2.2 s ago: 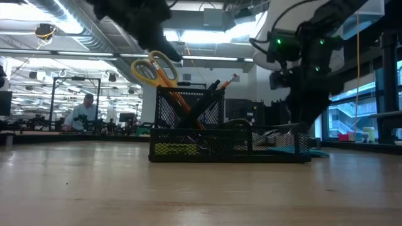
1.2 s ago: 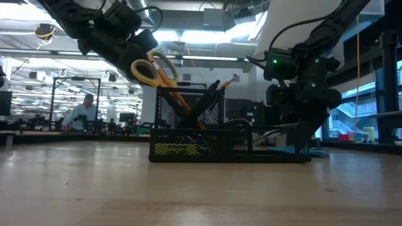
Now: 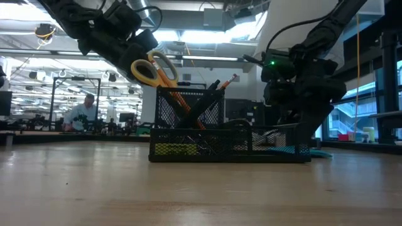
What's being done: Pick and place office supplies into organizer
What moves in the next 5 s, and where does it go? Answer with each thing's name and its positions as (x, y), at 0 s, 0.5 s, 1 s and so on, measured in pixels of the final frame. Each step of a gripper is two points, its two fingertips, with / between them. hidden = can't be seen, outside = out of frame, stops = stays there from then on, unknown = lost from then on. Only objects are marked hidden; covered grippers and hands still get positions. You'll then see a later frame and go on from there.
teal sticky note sheet: (298, 151) (300, 151) (301, 152) (305, 153) (310, 153) (317, 153) (325, 153) (341, 155) (362, 159) (372, 161) (366, 161)
teal sticky note pad: (301, 153) (303, 154) (304, 154) (308, 155) (312, 155) (320, 156) (328, 157) (343, 161) (363, 166) (372, 169) (364, 170)
black mesh desk organizer: (222, 134) (222, 134) (222, 134) (222, 134) (221, 134) (217, 134) (211, 134) stops
robot's left gripper: (170, 88)/(169, 86) (170, 88)/(169, 86) (170, 88)/(169, 86) (170, 87)/(170, 85) (188, 47)/(187, 45) (188, 31)/(186, 29) (187, 30)/(186, 29) (183, 33)/(181, 33) (199, 52)/(195, 57) (266, 64)/(262, 80) (281, 111)/(275, 136)
robot's right gripper: (309, 150)/(295, 160) (306, 154)/(296, 160) (304, 156)/(298, 160) (302, 158)/(300, 159) (303, 159)/(303, 159) (311, 164)/(311, 164) (322, 168)/(322, 168) (353, 175)/(353, 175) (398, 180)/(398, 180) (401, 184)/(401, 184) (391, 180)/(392, 180)

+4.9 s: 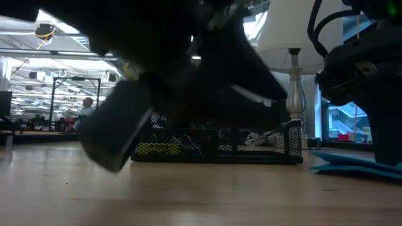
teal sticky note sheet: (367, 161) (363, 161) (361, 161) (360, 162) (359, 162) (359, 162) (359, 163) (359, 164) (359, 165) (358, 163) (358, 161)
teal sticky note pad: (366, 169) (361, 170) (359, 170) (357, 170) (356, 171) stops
robot's left gripper: (283, 96)/(277, 120) (287, 116)/(283, 139) (327, 111)/(320, 139) (334, 117)/(323, 146) (325, 128)/(315, 158) (318, 141)/(308, 169) (328, 141)/(320, 166) (326, 151)/(320, 176) (319, 156)/(312, 180) (305, 161)/(297, 184) (305, 168)/(299, 184)
robot's right gripper: (396, 182)/(396, 182) (382, 177)/(383, 177) (378, 175)/(378, 175) (375, 173)/(376, 174) stops

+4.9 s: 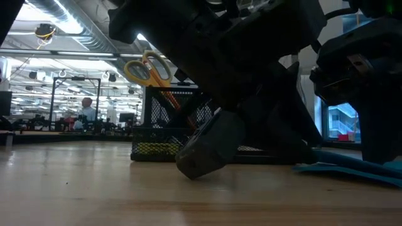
teal sticky note sheet: (358, 162) (358, 157) (359, 156) (357, 141) (355, 126) (341, 105) (284, 56) (270, 73) (259, 98) (248, 124) (246, 135)
robot's left gripper: (305, 168)/(298, 186) (305, 173)/(304, 176) (305, 174)/(305, 174) (306, 166)/(305, 166) (305, 124)/(305, 124) (314, 86)/(314, 86) (262, 47)/(262, 47) (253, 62)/(253, 62) (243, 81)/(243, 81) (230, 110)/(230, 110) (229, 126)/(229, 126)
robot's right gripper: (374, 172)/(375, 172) (374, 171)/(374, 172) (360, 155)/(371, 164) (346, 102)/(355, 107) (358, 99)/(365, 105) (359, 100)/(367, 105) (366, 104)/(373, 106) (377, 107)/(383, 106) outside outside outside

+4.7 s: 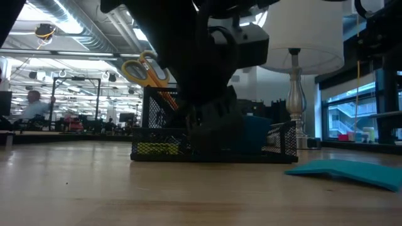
teal sticky note sheet: (244, 134) (248, 135) (253, 136) (258, 137) (257, 145) (255, 153) stops
black mesh desk organizer: (206, 134) (209, 134) (211, 134) stops
robot's left gripper: (228, 122)/(228, 122) (229, 127)/(230, 127) (231, 122)/(233, 129) (241, 120)/(243, 129) (242, 119)/(244, 127) (243, 99)/(239, 105) (278, 90)/(273, 103) (316, 108)/(313, 129) (315, 121)/(311, 142) (316, 120)/(312, 142) (330, 143)/(327, 169)
robot's right gripper: outside outside outside outside outside outside (369, 121)/(369, 129) (389, 126)/(383, 135) (351, 111)/(351, 120) (353, 120)/(354, 140) (343, 141)/(345, 158)

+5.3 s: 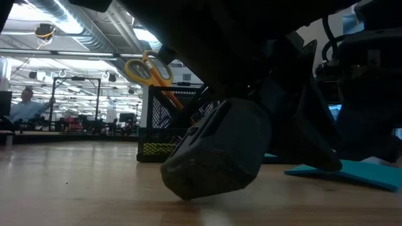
teal sticky note pad: (347, 171) (345, 172) (344, 173) (343, 173) (343, 174) (347, 173) (349, 173) (338, 133) (320, 93) (283, 71) (266, 106)
robot's left gripper: (331, 144)/(329, 169) (322, 151)/(317, 175) (320, 152)/(317, 174) (322, 153)/(318, 175) (322, 153)/(318, 175) (322, 153)/(318, 176) (319, 151)/(315, 173) (282, 109)/(277, 122) outside outside (155, 5)/(152, 2)
robot's right gripper: (334, 152)/(337, 169) (347, 150)/(348, 170) (339, 158)/(337, 177) (341, 158)/(334, 175) (334, 150)/(330, 169) (339, 151)/(336, 167) (339, 159)/(338, 160) (351, 128)/(351, 129) (318, 65)/(318, 66) (277, 48)/(277, 49) (260, 89)/(259, 89)

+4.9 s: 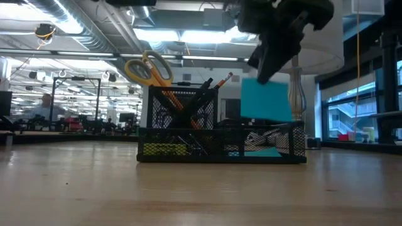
teal sticky note pad: (266, 100) (269, 130) (270, 144) (266, 150) stops
robot's left gripper: (156, 2)/outside (156, 9)/(154, 7) (162, 21)/(161, 20) (164, 24)/(163, 23) (163, 22)/(161, 18) (153, 23)/(150, 18) (121, 28)/(118, 22) (105, 31)/(101, 25) (105, 41)/(101, 35) (107, 59)/(104, 54) (108, 53)/(105, 48)
robot's right gripper: (259, 81)/(259, 81) (255, 111)/(255, 112) (258, 131)/(257, 131) (260, 131)/(254, 134) (272, 84)/(266, 90) (282, 16)/(273, 27) (306, 19)/(297, 29) (325, 30)/(315, 39) (331, 42)/(321, 50) (330, 46)/(320, 53) (330, 53)/(320, 59)

